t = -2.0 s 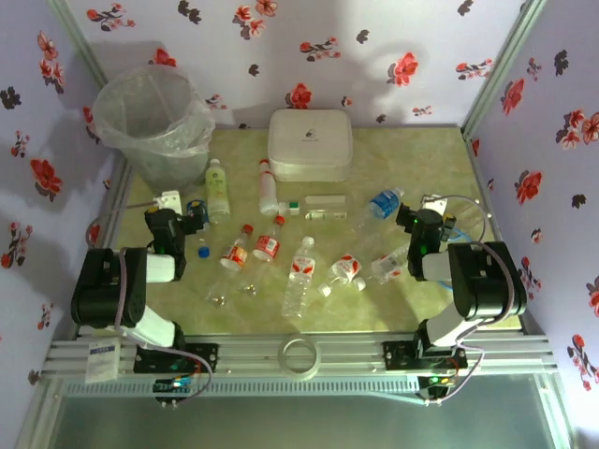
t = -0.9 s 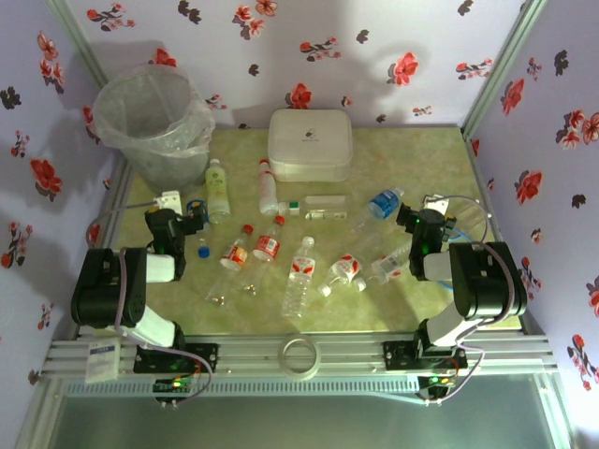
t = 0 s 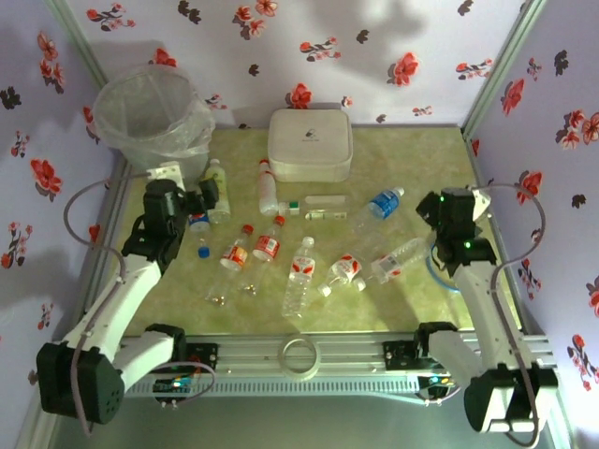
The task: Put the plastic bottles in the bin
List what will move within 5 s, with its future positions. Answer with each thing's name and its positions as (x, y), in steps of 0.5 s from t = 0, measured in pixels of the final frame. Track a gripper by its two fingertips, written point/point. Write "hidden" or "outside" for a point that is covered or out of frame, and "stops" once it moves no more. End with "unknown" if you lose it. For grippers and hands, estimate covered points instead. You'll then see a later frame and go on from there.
clear water bottle with red and white label: (393, 262) (393, 262) (392, 262) (392, 245) (366, 232) (346, 221) (321, 188) (225, 99) (178, 90) (150, 95) (152, 121)
robot's left gripper: (173, 187)/(208, 180) (226, 202)/(258, 204) (236, 201)/(267, 206) (256, 191)/(287, 197) (332, 207)/(350, 217) (344, 210)/(358, 217) (329, 196)/(343, 201) (199, 86)/(219, 85) (125, 69)/(143, 62) (135, 96)/(152, 91) (145, 118)/(168, 114)
robot's right gripper: (434, 201)/(462, 224) (413, 237)/(434, 261) (410, 233)/(423, 252) (423, 221)/(435, 235) (367, 180)/(380, 189) (353, 171)/(365, 179) (372, 150)/(394, 166) (383, 207)/(407, 226) (386, 212)/(410, 230) (390, 221)/(415, 240) (389, 226)/(414, 246)

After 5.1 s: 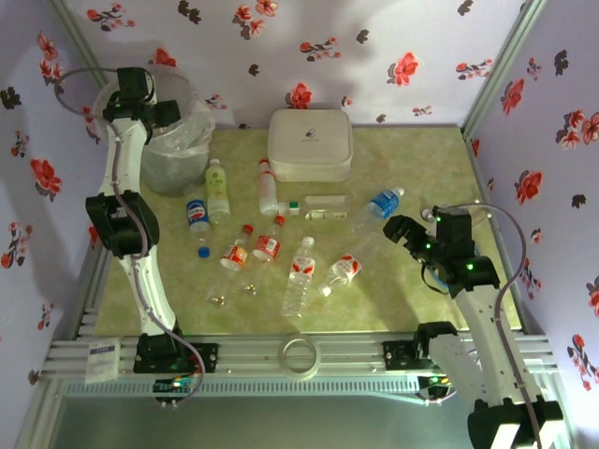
clear water bottle with red and white label: (352, 263) (352, 263) (352, 263) (352, 263) (356, 259) (348, 241) (335, 232) (331, 224) (296, 194) (215, 131) (149, 80)
robot's left gripper: (144, 119)/(171, 115) (141, 118)/(174, 114) (105, 80)/(149, 79) (231, 163)/(266, 172) (263, 196)/(293, 201) (316, 212)/(339, 219) (326, 222)/(346, 226) (330, 219)/(343, 221) (300, 182)/(313, 183) (187, 90)/(206, 88) (137, 82)/(153, 75)
robot's right gripper: (390, 226)/(414, 245) (395, 226)/(419, 247) (384, 231)/(403, 258) (365, 230)/(383, 253) (373, 224)/(384, 239) (361, 202)/(373, 215) (343, 188)/(353, 200) (338, 183)/(350, 197) (370, 173)/(391, 194) (367, 203)/(389, 224) (360, 207)/(383, 226)

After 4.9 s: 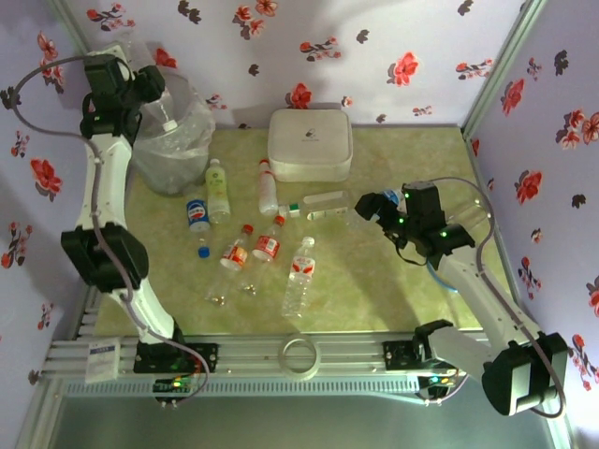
clear water bottle with red and white label: (150, 81) (147, 77) (156, 95) (161, 131) hidden hidden hidden hidden hidden hidden hidden
clear bottle with blue label and white cap: (376, 208) (376, 208) (376, 208) (376, 208) (376, 208) (375, 208) (374, 209) (372, 209) (378, 204) (343, 218) (330, 213)
robot's left gripper: (138, 80)/(154, 73) (134, 77)/(149, 70) (147, 96)/(162, 92) (161, 126)/(187, 124) (149, 107)/(182, 107) (102, 79)/(149, 82) (211, 193)/(244, 195) (229, 209)/(259, 208) (247, 199)/(277, 199) (296, 209)/(321, 213) (317, 217)/(339, 217)
robot's right gripper: (360, 207)/(383, 226) (358, 209)/(381, 228) (352, 210)/(377, 228) (356, 211)/(382, 227) (383, 210)/(412, 230) (393, 197)/(414, 221) (380, 182)/(396, 206) (379, 188)/(390, 206) (385, 179)/(397, 194) (339, 191)/(354, 201) (325, 186)/(340, 197)

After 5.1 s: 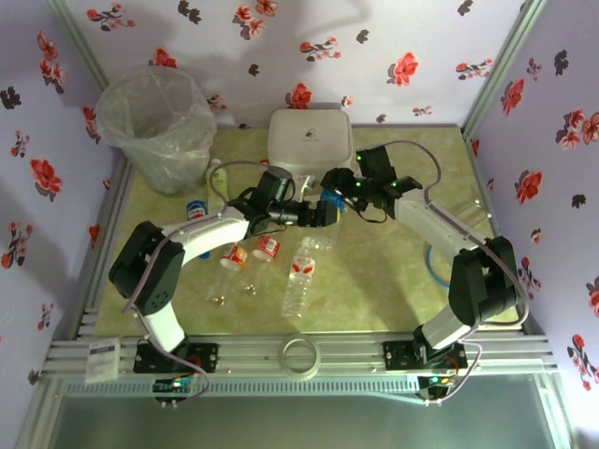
clear bottle with blue label and white cap: (328, 212) (326, 210) (295, 175) (211, 90) (144, 61) (151, 95) (150, 131) (150, 141) stops
robot's left gripper: (319, 217)/(339, 216) (325, 215)/(337, 214) (308, 198)/(320, 198) (195, 85)/(211, 84) (137, 71)/(151, 68) (146, 100)/(159, 97) (141, 110)/(171, 106) (119, 85)/(157, 82) (186, 149)/(223, 155) (197, 189)/(230, 187) (210, 189)/(240, 185)
robot's right gripper: (325, 185)/(340, 196) (323, 183)/(339, 195) (363, 158)/(386, 179) (374, 197)/(398, 218) (375, 198)/(399, 217) (378, 205)/(403, 223) (378, 206)/(404, 225) (344, 228)/(370, 245) (295, 242)/(324, 254) (297, 247)/(316, 254) (314, 226)/(335, 238)

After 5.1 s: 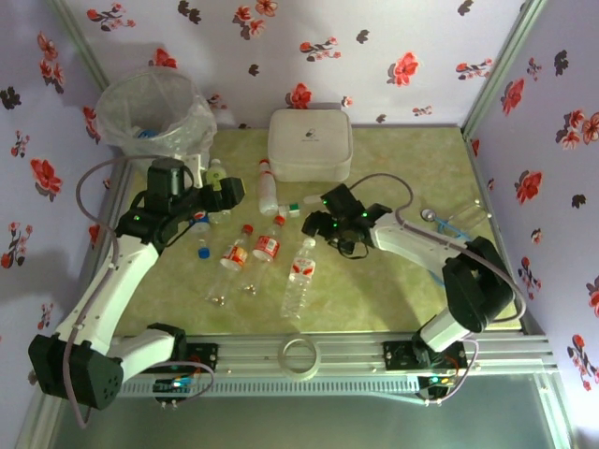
clear water bottle with red and white label: (299, 279) (299, 279) (306, 259) (313, 238) (320, 217) (313, 200) (238, 119) (166, 80) (147, 70) (151, 78) (160, 114)
robot's left gripper: (210, 188)/(240, 185) (210, 190)/(240, 186) (215, 192)/(244, 189) (292, 214)/(311, 217) (316, 221)/(332, 225) (317, 216)/(328, 218) (231, 119)/(245, 121) (164, 92)/(179, 87) (145, 78)/(159, 72) (148, 91)/(163, 87) (145, 104)/(178, 98)
robot's right gripper: (309, 231)/(334, 243) (294, 256)/(318, 263) (304, 238)/(322, 245) (328, 199)/(343, 209) (321, 187)/(334, 198) (322, 175)/(341, 193) (356, 194)/(376, 212) (356, 209)/(377, 228) stops

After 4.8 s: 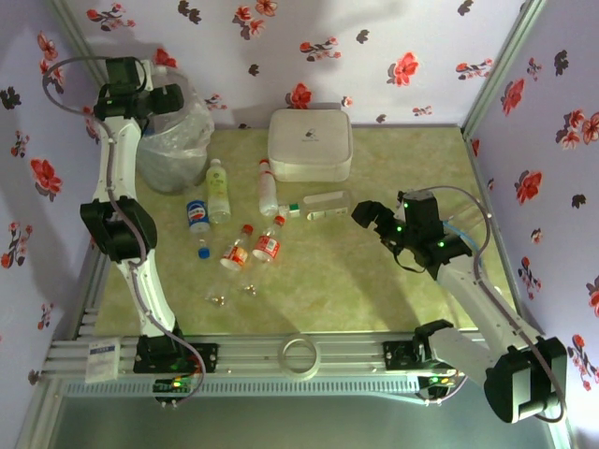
clear water bottle with red and white label: (161, 106) (159, 122) stops
clear bottle with red label and red cap: (263, 255) (263, 255) (264, 256) (265, 256) (266, 257) (267, 258) (269, 258) (271, 260) (280, 265) (289, 270) (294, 273)
robot's left gripper: (145, 102)/(175, 96) (139, 99)/(173, 95) (154, 124)/(194, 125) (237, 213)/(269, 223) (265, 233)/(292, 244) (263, 237)/(288, 247) (264, 242)/(289, 253) (269, 242)/(290, 251) (264, 181)/(283, 188) (274, 238)/(303, 251) (285, 263)/(305, 272)
robot's right gripper: (356, 213)/(377, 232) (366, 215)/(389, 234) (371, 207)/(388, 231) (354, 193)/(373, 217) (388, 201)/(406, 226) (385, 210)/(402, 235) (385, 209)/(402, 234) (387, 211)/(404, 236) (390, 212)/(407, 237) (393, 215)/(410, 240) (391, 217)/(408, 242)

